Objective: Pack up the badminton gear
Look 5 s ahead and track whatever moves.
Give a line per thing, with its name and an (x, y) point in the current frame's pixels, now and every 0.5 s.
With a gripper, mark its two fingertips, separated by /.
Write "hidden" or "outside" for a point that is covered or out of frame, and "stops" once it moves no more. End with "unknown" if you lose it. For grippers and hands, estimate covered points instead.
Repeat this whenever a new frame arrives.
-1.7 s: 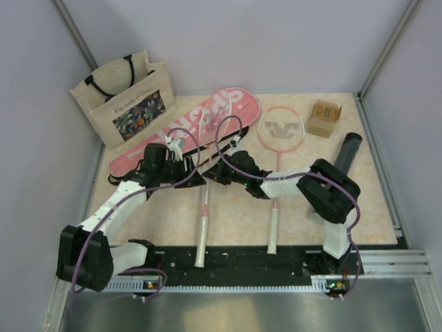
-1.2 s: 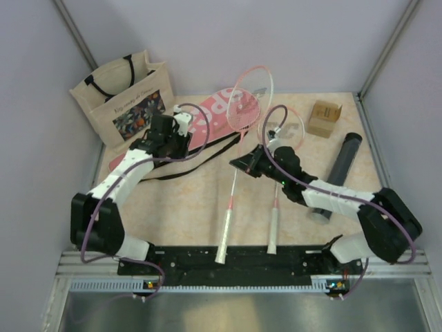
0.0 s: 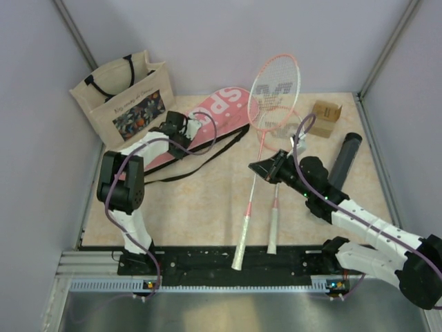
pink badminton racket: (260, 152) (253, 166) (246, 181) (243, 185) (231, 195) (221, 191) (214, 178) (211, 170) (210, 167) hidden hidden
pink racket bag with black strap: (191, 132) (198, 139) (206, 146) (209, 148) (209, 152) (209, 159) (210, 161) (210, 161) (210, 160) (207, 159) (203, 159)
robot's left gripper: (180, 155)/(180, 155) (193, 149)/(193, 149) (203, 154)/(203, 154) (204, 152)/(204, 152) (207, 154)/(207, 154) (208, 164)/(208, 164) (208, 166)/(208, 166) (204, 167)/(204, 167) (201, 165)/(201, 165) stops
robot's right gripper: (251, 164)/(251, 164) (252, 172)/(252, 172) (241, 185)/(242, 185) (236, 185)/(236, 185) (225, 193)/(225, 194) (215, 187)/(215, 187) (210, 169)/(210, 169) (211, 161)/(211, 162) (206, 157)/(206, 158) (205, 159)/(213, 163) (231, 173)/(241, 175)

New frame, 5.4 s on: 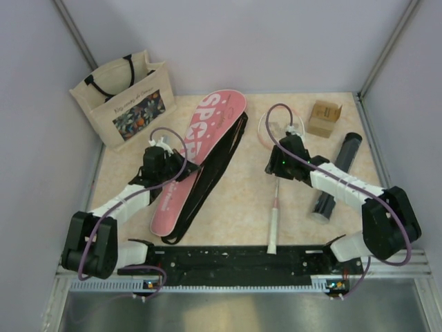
pink badminton racket: (278, 172) (278, 172) (279, 173) (268, 179) (253, 189) (247, 196) (240, 188) (226, 174) (219, 166) (217, 164) (216, 164)
robot's left gripper: (199, 167)/(199, 167) (200, 168)/(200, 168) (205, 162)/(205, 162) (209, 157)/(209, 157) (211, 156)/(211, 156) (212, 157)/(212, 157) (213, 158)/(213, 158) (216, 165)/(216, 165) (214, 165)/(214, 165) (200, 176)/(207, 174) (198, 190)/(206, 190)
robot's right gripper: (267, 170)/(278, 172) (275, 176)/(284, 179) (278, 175)/(278, 175) (270, 179)/(270, 179) (252, 192)/(252, 192) (248, 197)/(248, 197) (241, 190)/(241, 190) (224, 168)/(224, 169) (219, 160)/(219, 160) (216, 159)/(217, 160) (215, 161)/(216, 161)

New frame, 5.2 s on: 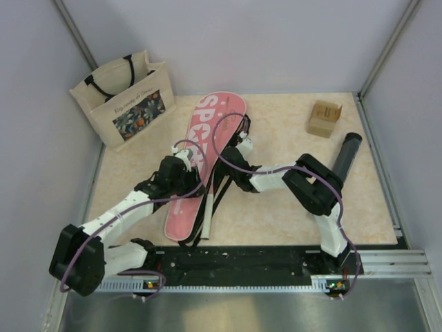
pink badminton racket: (215, 164) (215, 164) (215, 163) (213, 162) (212, 162) (211, 163) (211, 163) (214, 166) (231, 165) hidden hidden
pink racket bag with black strap: (208, 162) (207, 162) (208, 161) (209, 161) (208, 162) (208, 162) (208, 163) (211, 165) (227, 164) (237, 166) (237, 169)
robot's left gripper: (198, 191)/(206, 191) (200, 194)/(207, 194) (203, 188)/(203, 188) (204, 189)/(204, 189) (204, 188)/(204, 188) (205, 189)/(205, 189) (200, 193)/(206, 191) (186, 182)/(195, 180) (197, 176)/(204, 178) (199, 199)/(208, 198) (205, 206)/(212, 205)
robot's right gripper: (215, 160)/(215, 161) (215, 161)/(215, 161) (215, 158)/(216, 158) (213, 156)/(213, 157) (207, 153)/(215, 160) (219, 161)/(229, 167) (221, 160)/(233, 167) (225, 163)/(225, 163) (237, 146)/(237, 146) (249, 157)/(254, 159) (253, 171)/(265, 176)

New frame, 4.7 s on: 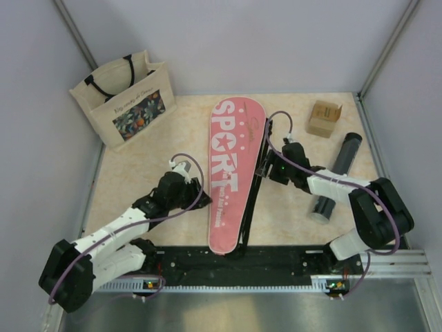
pink racket bag with black strap: (237, 169) (237, 169) (239, 170) (251, 151) (248, 150) (242, 151) (237, 153) (232, 156) (228, 160) stops
robot's left gripper: (203, 202)/(211, 200) (207, 207)/(212, 206) (208, 204)/(214, 203) (203, 187)/(211, 193) (203, 188)/(212, 192) (221, 190)/(230, 198) (217, 187)/(220, 189) (212, 188)/(212, 188) (205, 192)/(205, 192) stops
robot's right gripper: (257, 172)/(269, 177) (247, 169)/(257, 173) (251, 169)/(252, 169) (259, 140)/(259, 141) (249, 146)/(250, 146) (243, 150)/(243, 151) (236, 153)/(236, 154) (245, 144)/(252, 147) (283, 116)/(291, 116) (277, 144)/(286, 145) (270, 150)/(275, 153)

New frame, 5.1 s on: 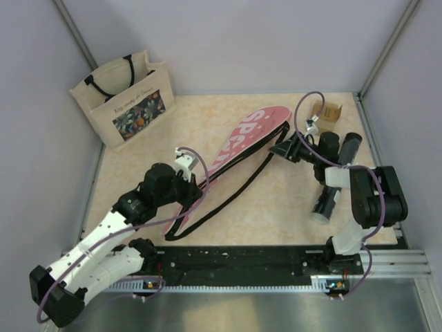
robot's right gripper: (269, 149)/(273, 151) (259, 130)/(260, 130) (269, 143)/(278, 144) (264, 154)/(272, 156) (245, 163)/(250, 168) (238, 153)/(242, 157) (230, 135)/(233, 134) (212, 112)/(221, 112) (233, 127)/(244, 127) (249, 120)/(262, 118) (292, 117)/(303, 113)

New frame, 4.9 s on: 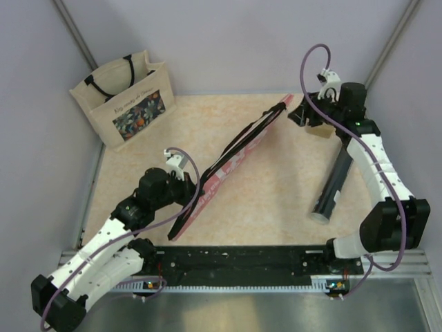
robot's left gripper: (203, 191)/(203, 191) (204, 192)/(204, 192) (204, 192)/(204, 192) (204, 192)/(204, 192) (204, 192)/(204, 192) (204, 192)/(204, 192) (203, 191)/(203, 191) (203, 188)/(203, 188) (206, 183)/(206, 183) (195, 181)/(202, 182) (197, 185)/(207, 190)
robot's right gripper: (288, 115)/(299, 113) (291, 120)/(300, 113) (286, 121)/(294, 116) (284, 116)/(290, 112) (284, 114)/(289, 111) (283, 113)/(286, 111) (281, 111)/(281, 111) (249, 130)/(249, 129) (212, 172)/(212, 172) stops

